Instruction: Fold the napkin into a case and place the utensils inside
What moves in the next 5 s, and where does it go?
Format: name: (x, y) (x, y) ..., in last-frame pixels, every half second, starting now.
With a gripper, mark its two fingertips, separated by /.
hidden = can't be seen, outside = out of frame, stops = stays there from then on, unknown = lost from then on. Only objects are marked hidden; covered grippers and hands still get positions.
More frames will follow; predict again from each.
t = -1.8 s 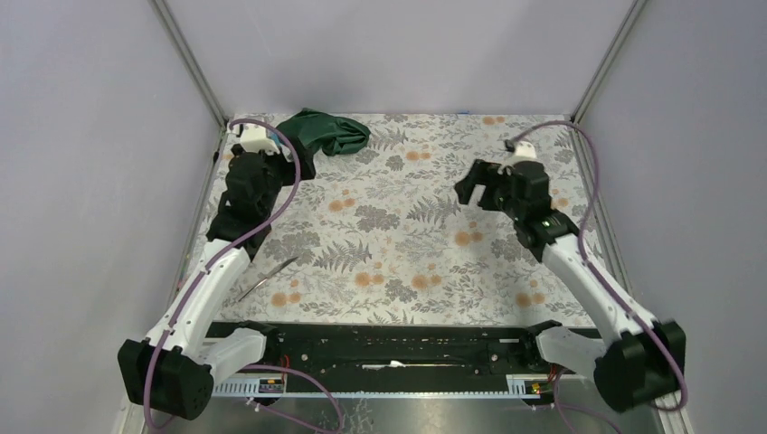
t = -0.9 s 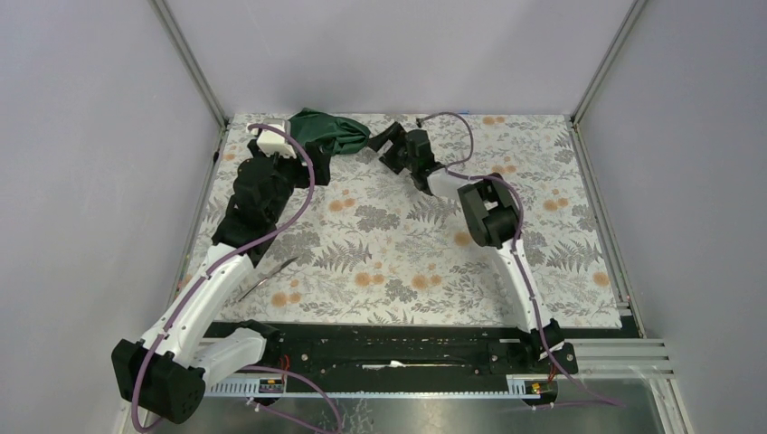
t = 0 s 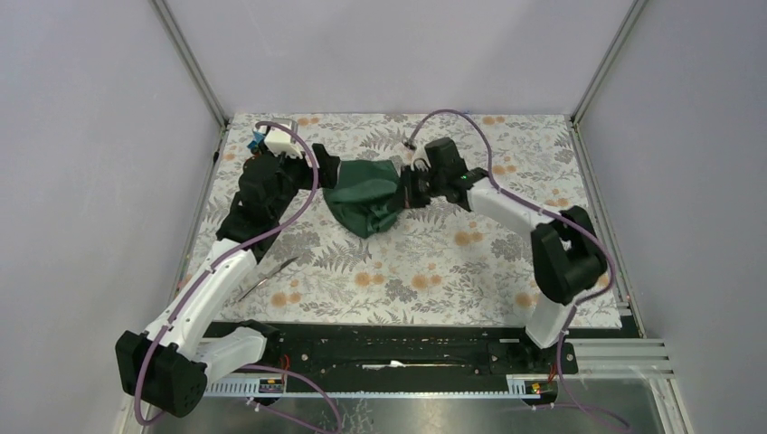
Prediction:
dark green napkin: (363, 194) (408, 235) (409, 235) (411, 240) stops
robot's left gripper: (304, 154)/(338, 157) (346, 177)/(378, 183) (367, 226)/(393, 230) (379, 243)/(393, 245) (408, 253)/(426, 260) (337, 184)/(366, 184) (306, 178)/(339, 172) (304, 179)/(337, 173) (321, 208)/(348, 199) (373, 267)/(396, 273) (401, 257)/(420, 267)
robot's right gripper: (389, 208)/(389, 208) (470, 217)/(492, 218) (452, 244)/(471, 245) (447, 244)/(464, 245) (444, 240)/(460, 242) (401, 250)/(432, 246) (391, 261)/(405, 252) (405, 257)/(413, 251) (423, 249)/(423, 249) (440, 244)/(440, 244) (441, 239)/(441, 239)

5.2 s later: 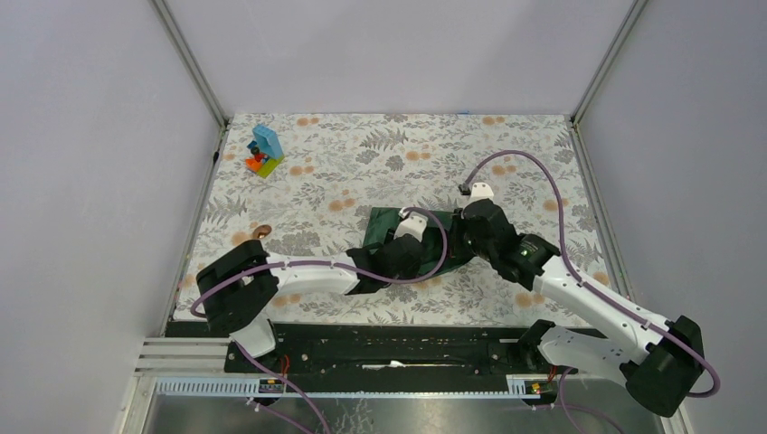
dark green napkin: (416, 242) (416, 242) (419, 235) (423, 227) (425, 225) (424, 232) (445, 230) (446, 229) (446, 229) (445, 227) (437, 214)
robot's left gripper: (399, 255)/(415, 262) (402, 254)/(420, 262) (409, 254)/(419, 258) (401, 232)/(401, 232) (365, 154)/(365, 154) (365, 131)/(365, 131) (363, 162)/(388, 169) (347, 177)/(371, 168) (375, 179)/(384, 169) (385, 159)/(385, 159) (387, 116)/(395, 107)
robot's right gripper: (446, 239)/(446, 239) (447, 232)/(447, 232) (449, 224)/(449, 224) (474, 199)/(474, 199) (511, 197)/(511, 197) (486, 143)/(486, 143) (505, 168)/(531, 169) (484, 169)/(513, 180) (471, 174)/(496, 187) (473, 168)/(499, 180) (470, 177)/(493, 192)

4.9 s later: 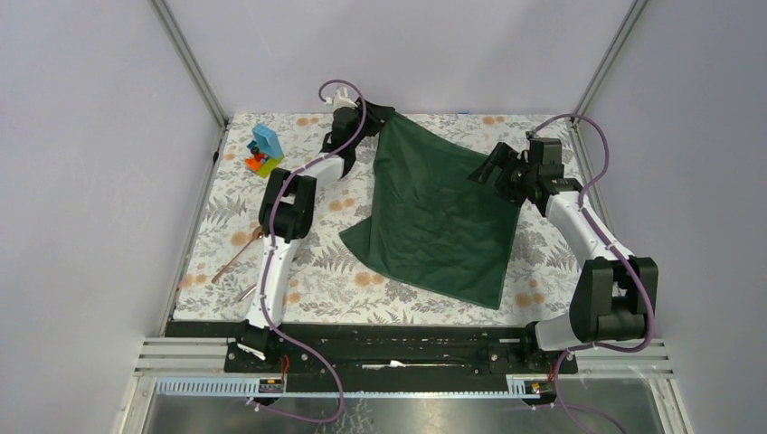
dark green napkin: (437, 213) (437, 217) (437, 217) (437, 217) (430, 217) (420, 222) (424, 227) stops
robot's left gripper: (388, 113)/(393, 108) (343, 156)/(368, 146) (338, 221)/(356, 221) (338, 233)/(351, 234) (328, 238)/(328, 238) (317, 266)/(317, 266) (332, 292)/(332, 292) stops
robot's right gripper: (470, 177)/(494, 192) (472, 190)/(497, 203) (456, 209)/(484, 216) (458, 215)/(487, 221) (460, 220)/(489, 225) (467, 241)/(498, 249) (475, 250)/(506, 259) (500, 271)/(525, 287) (515, 294)/(523, 300) (510, 298)/(521, 306) (510, 298)/(514, 301)

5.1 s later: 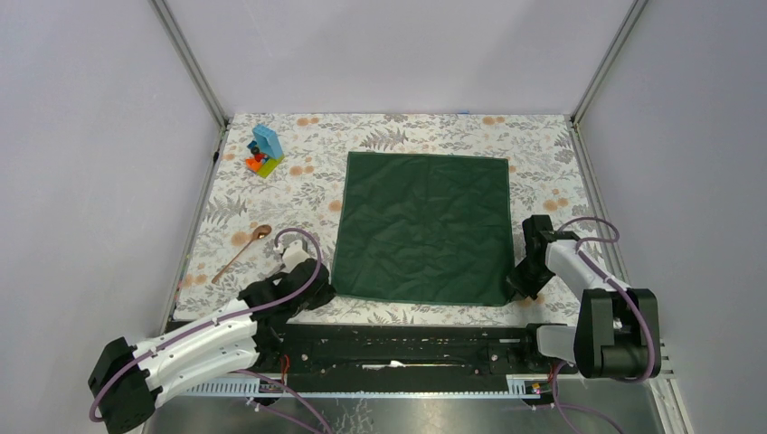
dark green napkin: (425, 229) (425, 229) (425, 229) (425, 229) (426, 226) (427, 222) (427, 218) (428, 204) (428, 197) (426, 204) (423, 209)
robot's left gripper: (332, 289)/(332, 289) (316, 296)/(341, 283) (330, 300)/(347, 289) (328, 301)/(341, 292) (328, 301)/(340, 292) (333, 299)/(337, 296) (336, 290)/(336, 290) (345, 175)/(345, 175) (305, 111)/(305, 111) (334, 131)/(334, 131) (342, 156)/(342, 156)
robot's right gripper: (511, 299)/(511, 299) (515, 299)/(515, 299) (515, 297)/(515, 297) (515, 296)/(515, 296) (515, 296)/(515, 296) (515, 296)/(515, 296) (510, 285)/(510, 285) (535, 185)/(535, 185) (590, 141)/(590, 141) (516, 146)/(516, 146) (491, 152)/(491, 152)

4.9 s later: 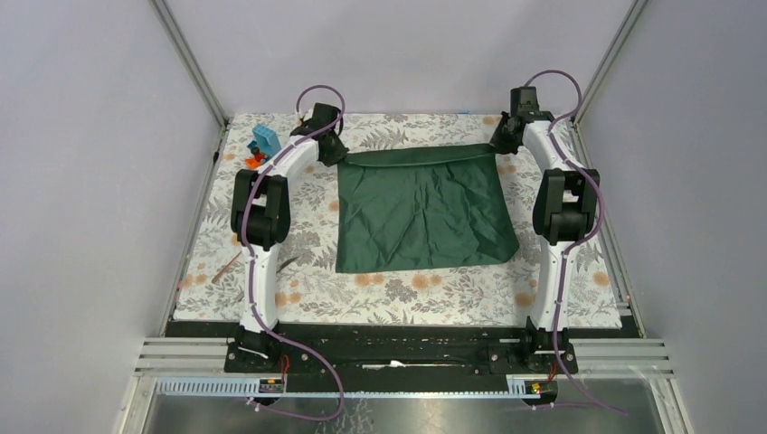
dark green napkin: (423, 209) (424, 211) (425, 219) (394, 190) (393, 138) (399, 187) (413, 197) (426, 206) (436, 213) (441, 218) (442, 220)
robot's left gripper: (340, 158)/(340, 158) (344, 176)/(344, 176) (337, 194)/(337, 194) (308, 120)/(308, 120) (238, 93)/(238, 93) (248, 77)/(248, 77) (330, 137)/(330, 137) (340, 166)/(340, 166) (366, 221)/(366, 221) (363, 243)/(363, 243) (363, 257)/(363, 257)
robot's right gripper: (492, 150)/(492, 150) (494, 170)/(494, 170) (495, 178)/(495, 178) (493, 132)/(493, 132) (545, 127)/(545, 127) (556, 103)/(556, 103) (499, 138)/(499, 138) (487, 158)/(487, 158) (524, 182)/(524, 182) (523, 220)/(523, 220) (527, 228)/(527, 228)

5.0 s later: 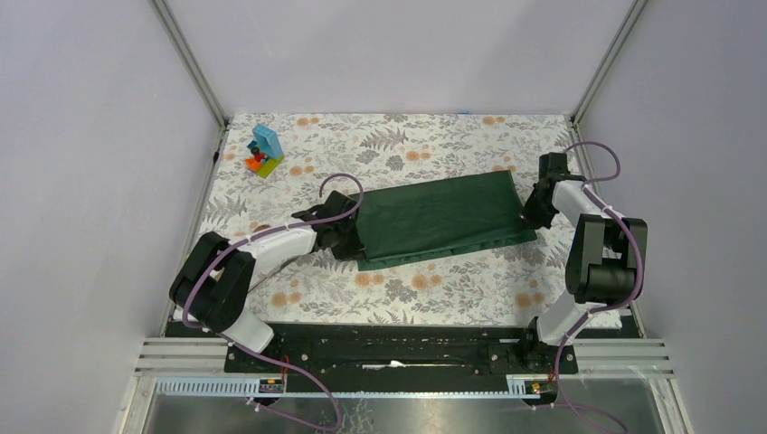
robot's left gripper: (363, 256)/(363, 256) (361, 260)/(361, 260) (361, 262)/(361, 262) (361, 263)/(361, 263) (362, 266)/(362, 266) (361, 277)/(361, 277) (355, 285)/(362, 282) (363, 282)/(374, 278) (368, 281)/(384, 276) (368, 216)/(387, 202) (365, 207)/(382, 191)
robot's right gripper: (527, 227)/(527, 227) (525, 234)/(525, 234) (526, 236)/(526, 236) (526, 236)/(526, 236) (526, 236)/(526, 236) (525, 236)/(525, 236) (524, 233)/(528, 235) (515, 215)/(536, 226) (503, 215)/(525, 227) (477, 159)/(496, 174) (466, 151)/(475, 167)

